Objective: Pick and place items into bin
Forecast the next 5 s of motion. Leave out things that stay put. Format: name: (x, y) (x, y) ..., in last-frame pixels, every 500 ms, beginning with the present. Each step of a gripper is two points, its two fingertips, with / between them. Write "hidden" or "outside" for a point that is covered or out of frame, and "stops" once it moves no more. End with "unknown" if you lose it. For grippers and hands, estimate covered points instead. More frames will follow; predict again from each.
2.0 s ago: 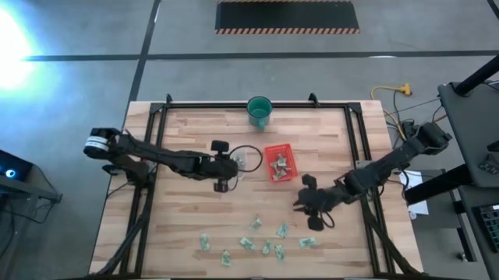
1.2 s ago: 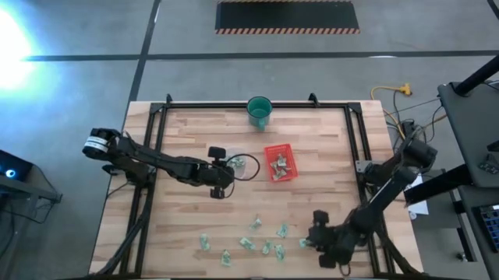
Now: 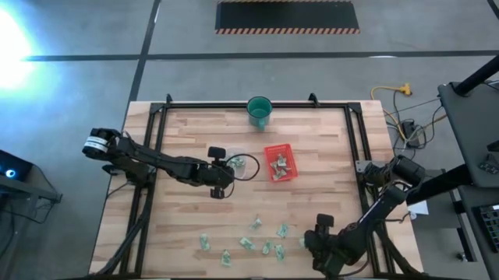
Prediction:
green wrapped candy: (308, 242) (307, 243) (305, 240) (298, 229) (287, 203) (282, 171) (280, 163) stops
robot's left gripper: (230, 167)/(230, 173) (230, 167)/(230, 173) (230, 167)/(230, 173) (228, 166)/(228, 172) (216, 170)/(217, 176) (215, 172)/(216, 178) (216, 172)/(216, 178) (217, 172)/(218, 178) (217, 184)/(217, 190) (205, 218)/(203, 224) (205, 236)/(202, 241)
robot's right gripper: (310, 246)/(311, 235) (310, 246)/(311, 237) (309, 241)/(309, 240) (299, 227)/(299, 227) (287, 201)/(287, 201) (284, 163)/(284, 163) (288, 157)/(288, 157) (285, 161)/(285, 159) (283, 165)/(286, 157) (282, 175)/(284, 168) (282, 176)/(283, 169)

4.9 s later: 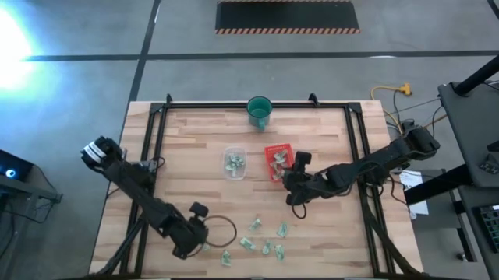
green wrapped candy: (204, 242) hidden hidden (206, 243) hidden hidden hidden hidden hidden hidden (236, 160)
robot's left gripper: (204, 233)/(202, 239) (208, 241)/(204, 246) (207, 240)/(203, 244) (206, 237)/(202, 241) (207, 236)/(203, 240) (204, 239)/(204, 239) (215, 226)/(215, 226) (229, 185)/(229, 185) (235, 157)/(235, 157) (234, 154)/(234, 156) (234, 154)/(234, 160)

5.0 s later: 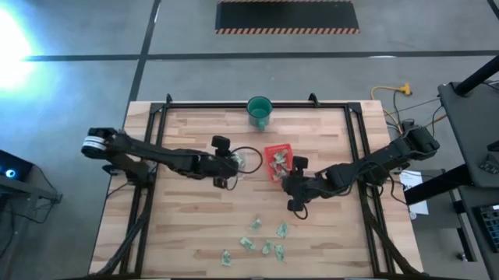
green wrapped candy: (282, 230) (282, 230) (282, 230) (282, 230) (282, 230) (283, 230) (284, 229) hidden hidden (278, 156) hidden
robot's left gripper: (234, 154)/(234, 160) (224, 175)/(224, 182) stops
robot's right gripper: (281, 183)/(282, 179) (281, 198)/(281, 194) (283, 221)/(282, 218) (283, 230)/(281, 223) (283, 233)/(281, 223) (287, 231)/(285, 221) (286, 227)/(286, 224) (286, 224)/(286, 223) (278, 182)/(278, 181) (283, 156)/(283, 155) (283, 156)/(285, 151)

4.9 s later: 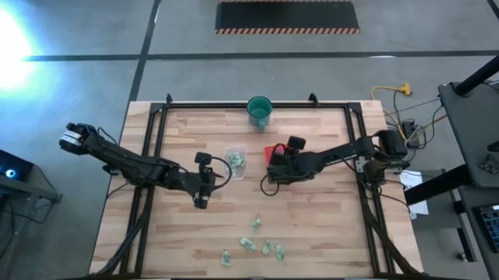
robot's left gripper: (223, 177)/(222, 184) (228, 190)/(226, 197) (243, 215)/(239, 222) (249, 221)/(246, 228) (249, 222)/(247, 229) (250, 223)/(248, 229) (252, 224)/(251, 231) stops
robot's right gripper: (283, 155)/(285, 151) (283, 165)/(285, 158) (284, 185)/(285, 178) (287, 193)/(288, 187) stops

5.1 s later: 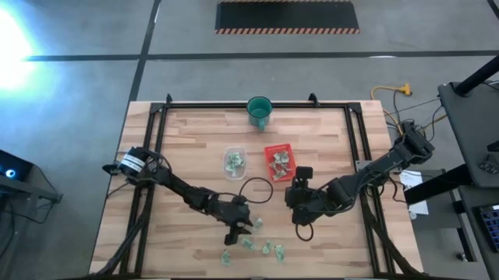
green wrapped candy: (258, 223) (258, 223) (258, 223) (258, 223) (257, 222) hidden hidden hidden hidden (235, 156) (235, 155)
robot's left gripper: (252, 225)/(251, 232) (254, 222)/(252, 230) (259, 225)/(254, 232) (261, 219)/(255, 230) (260, 219)/(254, 230) (257, 221)/(255, 225) (249, 203)/(248, 205) (236, 157)/(236, 160) (237, 149)/(237, 155) (238, 167)/(237, 174) (235, 192)/(233, 200)
robot's right gripper: (286, 192)/(287, 189) (286, 192)/(287, 189) (287, 192)/(287, 189) (287, 192)/(287, 189) (286, 192)/(287, 189) (287, 192)/(287, 189) (286, 192)/(287, 189) (286, 192)/(287, 189) (287, 192)/(287, 189) (281, 203)/(281, 200) (276, 229)/(275, 225)

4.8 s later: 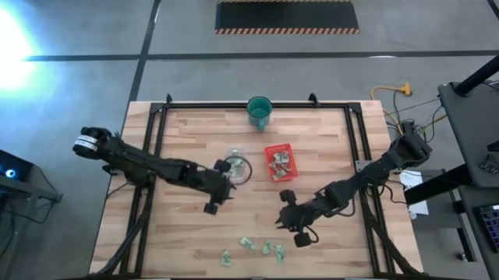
green wrapped candy: (267, 247) (267, 247) (267, 247) (267, 247) (267, 247) (269, 247) (268, 227) (269, 183) (275, 165) stops
robot's left gripper: (236, 187)/(234, 195) (233, 196)/(231, 203) (233, 197)/(230, 205) (232, 198)/(230, 206) (232, 199)/(230, 206) (232, 199)/(230, 206) (218, 191)/(215, 199) (210, 178)/(208, 186) (212, 172)/(211, 181) (224, 174)/(223, 182) (241, 207)/(239, 215)
robot's right gripper: (278, 227)/(277, 223) (274, 236)/(272, 230) (272, 244)/(269, 236) (269, 246)/(266, 238) (269, 250)/(266, 242) (270, 245)/(269, 244) (264, 232)/(264, 232) (270, 178)/(270, 178) (286, 163)/(286, 163) (285, 161)/(285, 156) (284, 181)/(282, 173)

